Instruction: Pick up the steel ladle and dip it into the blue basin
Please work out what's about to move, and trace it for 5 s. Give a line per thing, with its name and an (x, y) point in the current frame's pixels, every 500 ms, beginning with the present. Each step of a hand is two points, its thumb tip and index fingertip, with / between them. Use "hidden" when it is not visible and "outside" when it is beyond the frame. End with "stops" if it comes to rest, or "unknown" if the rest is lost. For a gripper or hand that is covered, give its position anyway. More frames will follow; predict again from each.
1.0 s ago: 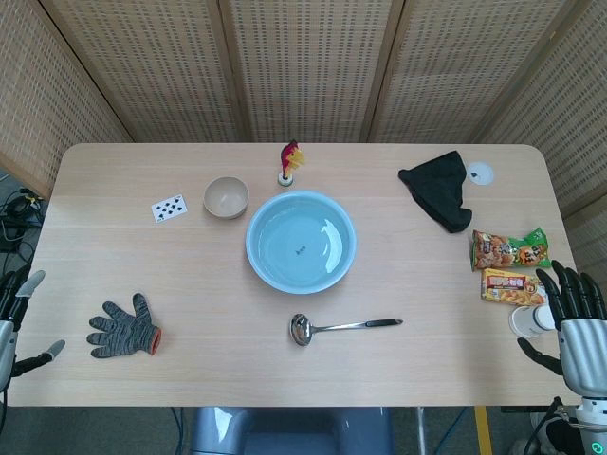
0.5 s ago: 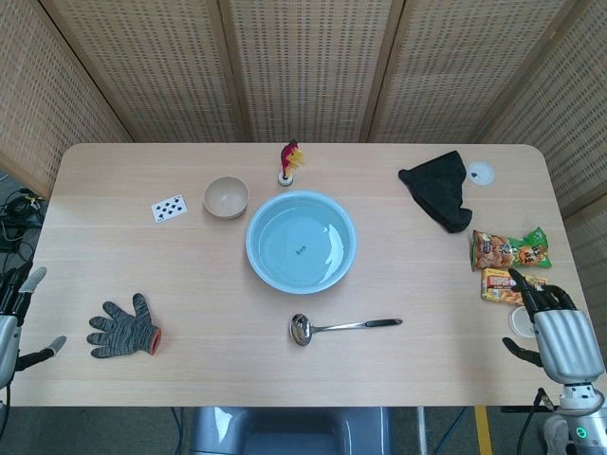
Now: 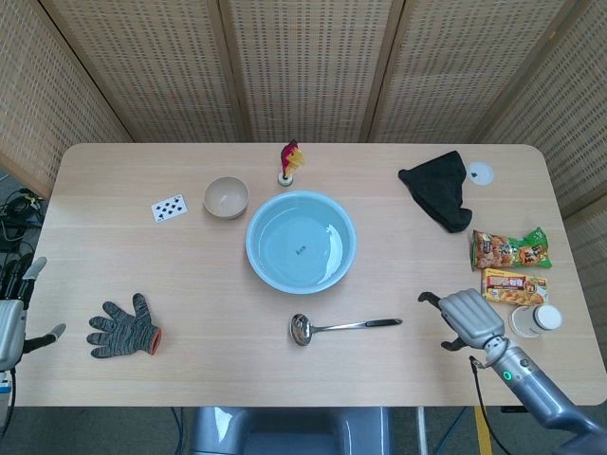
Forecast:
steel ladle with black handle: (343, 328) (343, 328) (343, 328) (343, 328) (343, 327) (345, 329) (353, 332) (360, 330) (364, 316) (350, 294) (343, 251)
right robot hand: (442, 344)/(419, 300) (404, 337)/(391, 313) (384, 332)/(376, 316) (376, 330)/(370, 318) (374, 328)/(369, 320) (374, 326)/(370, 319) (383, 328)/(379, 321) (395, 328)/(392, 318) (399, 316)/(396, 306) (388, 293)/(384, 282) (378, 251)/(375, 241)

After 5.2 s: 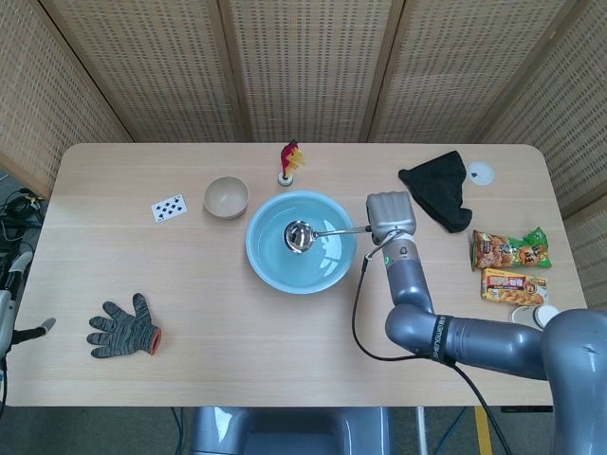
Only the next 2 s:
steel ladle with black handle: (340, 233) (327, 234) (330, 234) (329, 250) (331, 246)
right robot hand: (374, 234)/(371, 224) (349, 234)/(346, 224) (343, 233)/(340, 224) (344, 247)/(341, 238) (351, 245)/(348, 235)

